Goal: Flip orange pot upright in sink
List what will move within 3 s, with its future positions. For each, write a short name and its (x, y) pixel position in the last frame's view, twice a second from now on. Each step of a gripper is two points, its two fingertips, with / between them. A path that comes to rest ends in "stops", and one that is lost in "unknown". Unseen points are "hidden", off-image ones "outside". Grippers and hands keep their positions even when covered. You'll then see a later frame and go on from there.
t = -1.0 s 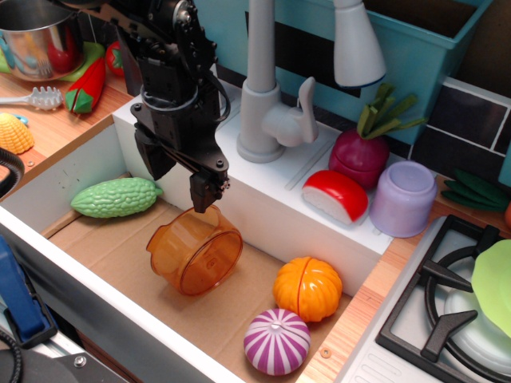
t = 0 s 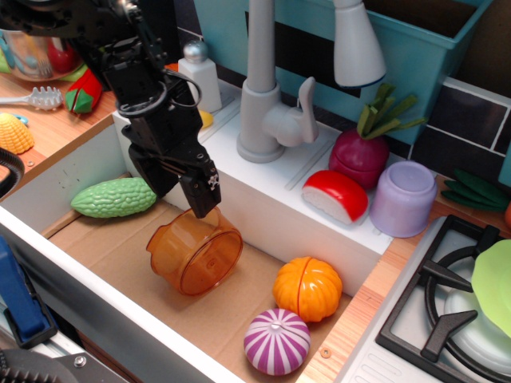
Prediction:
translucent orange pot: (195, 251) (195, 251) (195, 251) (199, 249) (219, 243) (219, 246) (201, 246)
black robot gripper: (161, 195)/(200, 217) (164, 205)/(200, 222) (170, 218)/(206, 228) (185, 230)/(219, 235) (207, 242)/(221, 243) (210, 243)/(223, 247) (204, 243)/(218, 256)

